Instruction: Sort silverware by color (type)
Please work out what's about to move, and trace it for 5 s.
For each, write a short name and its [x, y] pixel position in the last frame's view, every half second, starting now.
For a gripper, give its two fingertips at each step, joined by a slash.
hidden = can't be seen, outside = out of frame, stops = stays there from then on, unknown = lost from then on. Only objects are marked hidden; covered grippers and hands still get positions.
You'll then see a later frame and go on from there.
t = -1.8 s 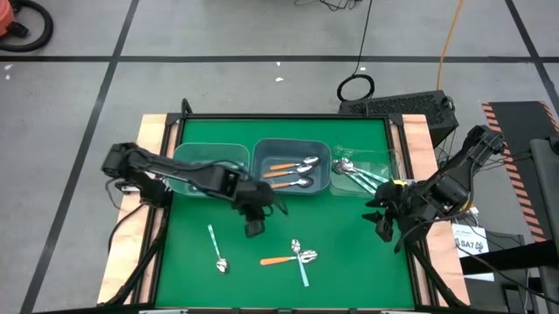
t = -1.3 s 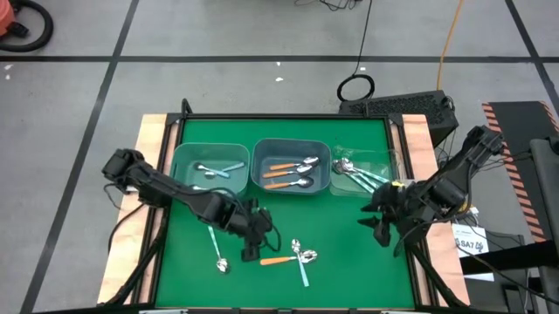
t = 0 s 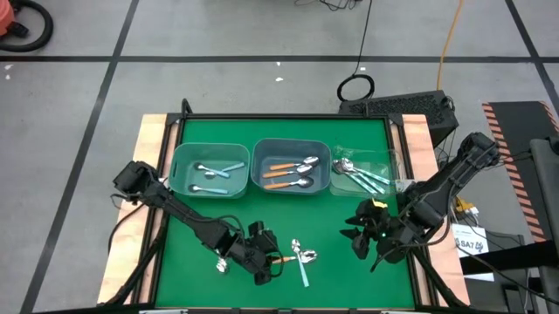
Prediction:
robot's left gripper: [278, 252]/[280, 260] [283, 252]/[283, 266] [285, 256]/[286, 270] [285, 256]/[286, 271] [285, 254]/[286, 268] [285, 254]/[286, 268] [284, 252]/[285, 267] [286, 255]/[287, 265] [287, 257]/[287, 262] stops
robot's right gripper: [340, 231]/[345, 222] [338, 224]/[343, 215] [336, 222]/[341, 215] [331, 225]/[337, 220] [322, 242]/[328, 238] [324, 248]/[330, 243] [324, 252]/[330, 246] [311, 267]/[316, 261] [311, 275]/[316, 270] [316, 268]/[322, 263] [316, 268]/[322, 263]

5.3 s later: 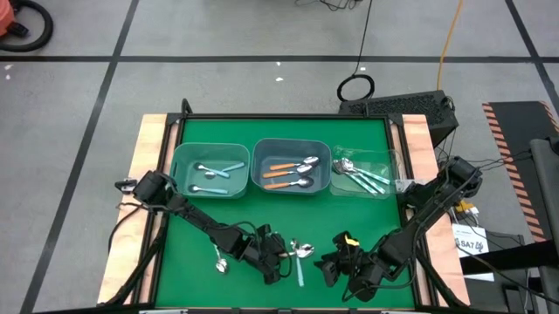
orange-handled spoon: [287, 254] [288, 244] [294, 240] [293, 228] [306, 191] [293, 166] [291, 167] [288, 172] stops
robot's left gripper: [285, 255]/[285, 259] [284, 243]/[285, 247] [290, 239]/[291, 243] [290, 228]/[290, 232] [302, 192]/[304, 196] [290, 163]/[290, 167] [289, 165]/[290, 168] [290, 164]/[292, 170] [298, 153]/[302, 162] [297, 181]/[302, 191] [287, 226]/[288, 238]
robot's right gripper: [314, 263]/[321, 258] [307, 261]/[317, 254] [309, 267]/[318, 261] [326, 257]/[334, 250] [351, 233]/[357, 222] [363, 211]/[367, 200] [359, 196]/[366, 187] [358, 201]/[365, 191] [358, 202]/[366, 193] [363, 215]/[369, 204] [366, 225]/[370, 213]

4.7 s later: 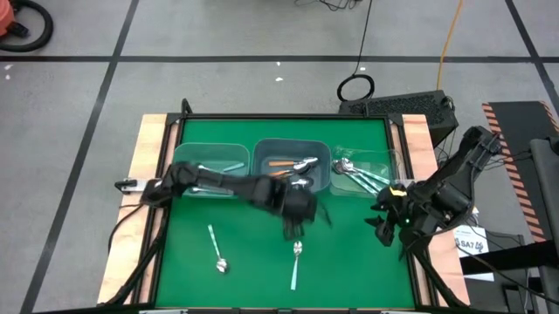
mint-green-handled spoon: [218, 250] [218, 250] [218, 250] [218, 250] [218, 250] [218, 250] [218, 250] [218, 249] [233, 240] [260, 212] [284, 181]
robot's left gripper: [295, 203]/[298, 214] [280, 232]/[281, 242] [259, 239]/[260, 247] [232, 244]/[232, 252] [208, 249]/[202, 258] [220, 243]/[211, 251] [217, 246]/[210, 251] [217, 249]/[215, 249] [233, 243]/[232, 244] [265, 221]/[265, 222] [289, 185]/[290, 186]
robot's right gripper: [365, 219]/[370, 208] [364, 225]/[368, 213] [357, 215]/[363, 205] [354, 205]/[362, 197] [352, 220]/[357, 209] [347, 227]/[351, 216] [340, 225]/[346, 215] [337, 227]/[344, 219] [337, 227]/[344, 219] [343, 214]/[348, 204] [349, 203]/[353, 191]

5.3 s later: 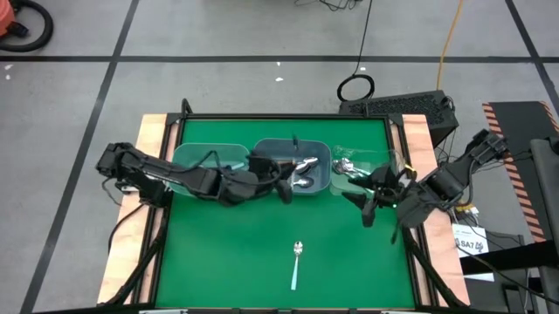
mint-green-handled spoon: [293, 163] [300, 156] [300, 156] [300, 157] [306, 160] [325, 156] [351, 154] [358, 164] [364, 172] [361, 176] [358, 178]
robot's left gripper: [296, 163]/[297, 164] [302, 156]/[303, 156] [303, 156]/[304, 156] [303, 156]/[303, 157] [304, 161]/[306, 162] [300, 160]/[307, 164] [266, 188]/[273, 193] [270, 228]/[277, 233] [267, 242]/[283, 252] [271, 247]/[285, 256] [269, 252]/[283, 262]
robot's right gripper: [343, 192]/[348, 180] [325, 181]/[332, 169] [301, 179]/[307, 169] [296, 178]/[299, 172] [298, 179]/[299, 178] [322, 173]/[323, 171] [355, 175]/[356, 174] [371, 180]/[372, 179] [378, 190]/[379, 189] [380, 182]/[380, 180] [378, 179]/[381, 174]

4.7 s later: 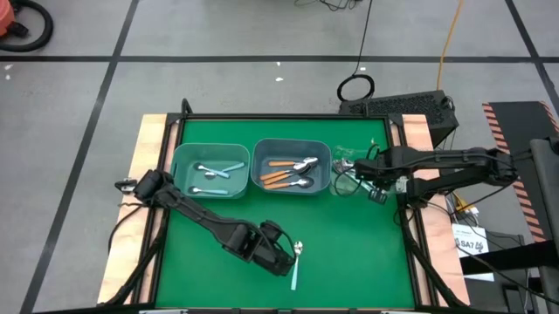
light-blue-handled spoon: [295, 265] [295, 265] [295, 265] [295, 265] [295, 265] [297, 264] [301, 258] [304, 247] hidden hidden [216, 160]
robot's left gripper: [269, 250]/[284, 260] [271, 255]/[284, 266] [282, 258]/[295, 270] [290, 269]/[301, 283] [299, 263]/[307, 276] [298, 256]/[299, 261] [299, 253]/[300, 255] [304, 248]/[304, 250] [286, 217]/[286, 219] [253, 165]/[254, 167] [215, 158]/[216, 160]
robot's right gripper: [382, 180]/[383, 178] [378, 178]/[382, 172] [368, 179]/[373, 174] [367, 174]/[371, 168] [367, 172]/[371, 166] [365, 171]/[370, 166] [365, 171]/[370, 166] [362, 180]/[366, 175] [362, 178]/[364, 173] [356, 175]/[358, 170] [352, 169]/[355, 165]

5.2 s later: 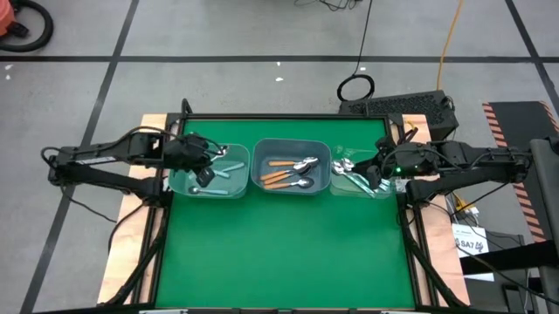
light-blue-handled spoon: [208, 163] [211, 169] [208, 174] [208, 178] [209, 182] stops
robot's left gripper: [212, 160]/[213, 162] [214, 167]/[215, 168] [212, 170]/[213, 171] [213, 176]/[213, 177] [212, 180]/[214, 181] [210, 176]/[214, 180] [216, 160]/[223, 169] [231, 143]/[233, 148] [235, 129]/[235, 130] [247, 158]/[247, 158] [252, 171]/[252, 171]
robot's right gripper: [351, 169]/[355, 165] [351, 169]/[355, 166] [352, 169]/[355, 165] [352, 170]/[355, 165] [352, 170]/[355, 165] [352, 170]/[355, 165] [352, 170]/[354, 164] [348, 165]/[350, 160] [347, 164]/[347, 163] [348, 168]/[348, 168] [346, 177]/[346, 177]

